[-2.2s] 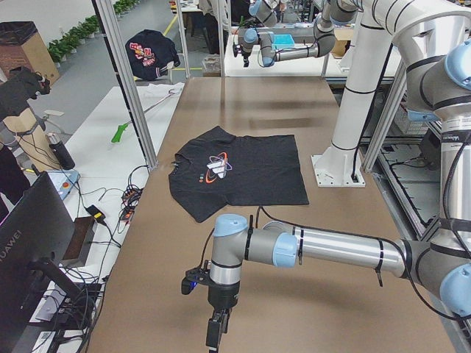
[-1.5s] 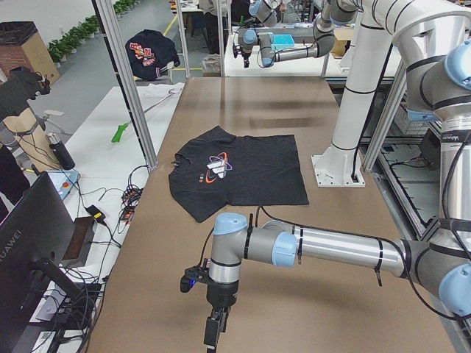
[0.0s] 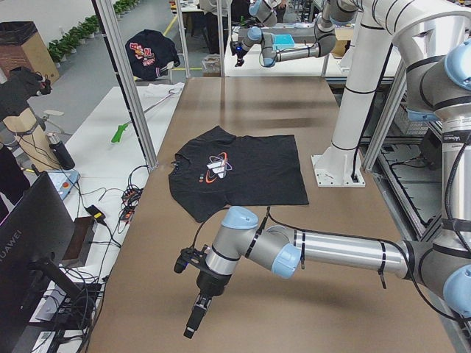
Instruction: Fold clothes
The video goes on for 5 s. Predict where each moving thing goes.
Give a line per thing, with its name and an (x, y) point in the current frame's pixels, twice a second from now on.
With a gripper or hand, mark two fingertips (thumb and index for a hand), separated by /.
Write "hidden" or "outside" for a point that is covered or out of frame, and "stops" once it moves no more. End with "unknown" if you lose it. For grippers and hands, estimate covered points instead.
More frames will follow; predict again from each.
left gripper: (187, 338)/(191, 333) (185, 330)/(189, 325) (174, 301)/(178, 297) (169, 265)/(172, 260) (181, 239)/(184, 235) (189, 226)/(191, 222) (192, 225)/(194, 222) (194, 222)/(196, 219) (196, 219)/(197, 217) (198, 210)/(200, 209) (202, 197)/(204, 195)
right gripper: (235, 66)/(240, 66) (237, 69)/(241, 69) (230, 80)/(234, 79) (221, 95)/(224, 94) (217, 107)/(221, 105) (216, 113)/(219, 112) stops

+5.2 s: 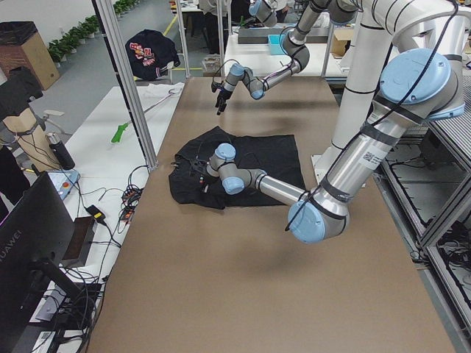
left gripper: (204, 191)/(205, 190) (209, 181)/(210, 179) (212, 171)/(214, 170) (209, 171)/(210, 170) (206, 172)/(208, 170) (205, 172)/(207, 171) stops
right gripper: (217, 115)/(219, 113) (218, 116)/(220, 114) (219, 116)/(221, 115) (219, 117)/(221, 115) (219, 119)/(221, 118) (219, 123)/(221, 123) (218, 127)/(220, 126) (217, 128)/(219, 127) (215, 127)/(217, 126) (213, 125)/(215, 125) (214, 131)/(216, 131)

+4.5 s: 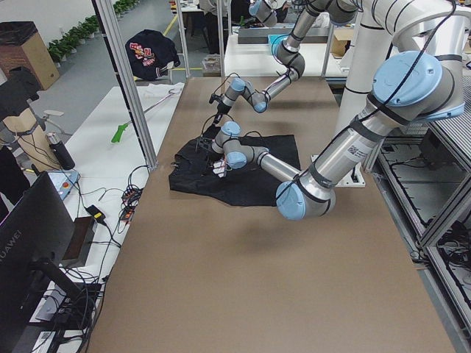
grey office chair: (29, 121) (29, 121) (29, 121) (29, 121) (29, 121) (29, 121) (29, 121) (29, 121) (33, 120) (42, 116) (50, 113)
left gripper: (203, 174)/(205, 172) (203, 175)/(205, 173) (204, 176)/(206, 173) (210, 176)/(212, 173) (219, 176)/(221, 173) (234, 179)/(236, 176) (264, 189)/(266, 186) (294, 198)/(296, 196) (310, 204)/(313, 202) stops
right gripper: (213, 125)/(215, 125) (214, 131)/(216, 131) (215, 137)/(217, 136) (220, 138)/(222, 138) (228, 137)/(231, 137) (239, 137)/(242, 136) (258, 136)/(261, 135) (277, 135)/(280, 134) (288, 135)/(291, 134) stops

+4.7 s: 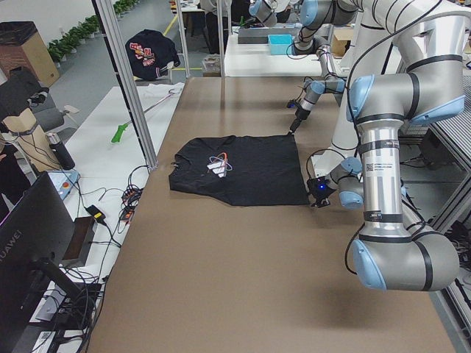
grey office chair: (46, 115) (54, 111) (62, 107) (70, 103) stops
left gripper: (310, 207)/(312, 204) (309, 205)/(311, 203) (308, 203)/(310, 201) (308, 202)/(309, 200) (308, 201)/(309, 199) (308, 200)/(309, 198) (307, 198)/(309, 197) (307, 196)/(308, 195) (306, 194)/(308, 193) (304, 187)/(305, 185) (298, 173)/(300, 172)
right gripper: (288, 135)/(291, 134) (288, 134)/(290, 134) (288, 134)/(290, 134) (288, 134)/(290, 134) (289, 134)/(291, 134) (290, 134)/(292, 134) (291, 135)/(292, 135) (291, 135)/(293, 135) (291, 136)/(293, 136) (287, 133)/(288, 133) (277, 125)/(279, 125)
hand on the right: outside outside outside outside outside (95, 99)/(99, 101) (97, 96)/(101, 99) (100, 92)/(104, 95) (104, 88)/(107, 91) stops

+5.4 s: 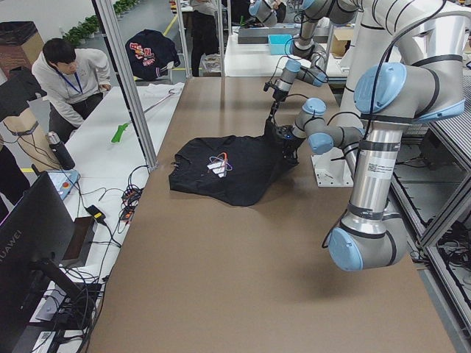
black printed T-shirt: (234, 164) (239, 158) (254, 160) (272, 164) (266, 166) (258, 168) (252, 169) (250, 170) (248, 171) stops
grey office chair: (72, 103) (72, 103) (70, 105) (68, 107) (66, 108) (64, 108) stops
left gripper: (294, 161)/(296, 160) (304, 152)/(307, 151) (316, 151)/(319, 150) (327, 151)/(330, 151) (300, 153)/(303, 153) (270, 155)/(273, 155) (245, 163)/(247, 162) (227, 182)/(229, 181) (221, 191)/(223, 191) (229, 188)/(232, 187) (240, 192)/(243, 191)
right gripper: (269, 119)/(270, 119) (290, 116)/(293, 116) (304, 113)/(306, 113) (316, 111)/(318, 111) (296, 109)/(298, 109) (273, 108)/(275, 108) (254, 111)/(256, 111) (243, 121)/(244, 121) (235, 127)/(237, 127) stops
hand on the left: (84, 125)/(82, 129) outside outside outside outside outside (54, 122)/(54, 126) (59, 118)/(60, 122) (68, 116)/(69, 120) (80, 118)/(82, 121) (86, 116)/(88, 119)
hand on the right: (103, 88)/(107, 90) (129, 88)/(134, 89) (135, 88)/(139, 89) (135, 88)/(140, 90) (122, 91)/(126, 93) (107, 93)/(110, 96) (95, 95)/(99, 98) (92, 94)/(96, 97) stops

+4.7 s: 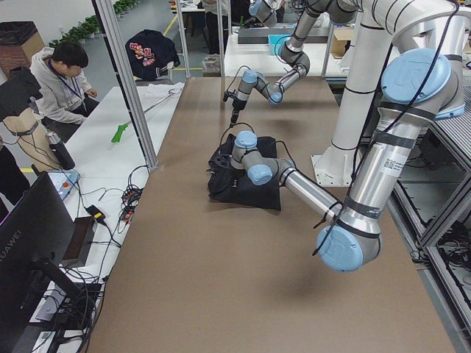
black printed T-shirt: (246, 172) (246, 172) (245, 172) (245, 171) (244, 171) (243, 171) (233, 175) (228, 175) (224, 175) stops
green-handled reacher tool: (145, 113) (145, 113) (145, 113) (145, 113) (141, 110) (136, 107) (109, 111) (108, 113) (107, 116) (107, 118) (110, 119)
left gripper: (233, 187)/(236, 186) (246, 196)/(250, 195) (259, 204)/(263, 203) (272, 213)/(276, 212) (272, 211)/(276, 210) (270, 208)/(273, 207) (228, 213)/(231, 213) (206, 208)/(209, 209) (185, 204)/(188, 205) (169, 201)/(172, 202) (170, 206)/(173, 208)
right gripper: (230, 126)/(233, 126) (232, 128)/(235, 128) (234, 130)/(237, 130) (236, 132)/(239, 132) (236, 132)/(239, 132) (236, 132)/(239, 132) (236, 132)/(239, 132) (236, 132)/(239, 132) (236, 132)/(239, 132) (236, 132)/(239, 132) (238, 137)/(241, 137)
hand on the left: (86, 118)/(88, 121) (87, 114)/(89, 117) (88, 110)/(90, 113) (88, 106)/(92, 109) (97, 113)/(100, 117) (104, 121)/(106, 126) (56, 119)/(59, 124) (56, 121)/(59, 126) (57, 124)/(58, 129) (57, 126)/(58, 131) (63, 124)/(66, 129)
hand on the right: (90, 93)/(95, 96) (93, 92)/(98, 95) (96, 91)/(102, 94) (100, 91)/(105, 93) (108, 95)/(112, 98) (117, 99)/(121, 103) (146, 96)/(155, 95) (133, 99)/(139, 100) (119, 103)/(124, 105) (108, 105)/(112, 109) (110, 105)/(114, 108)

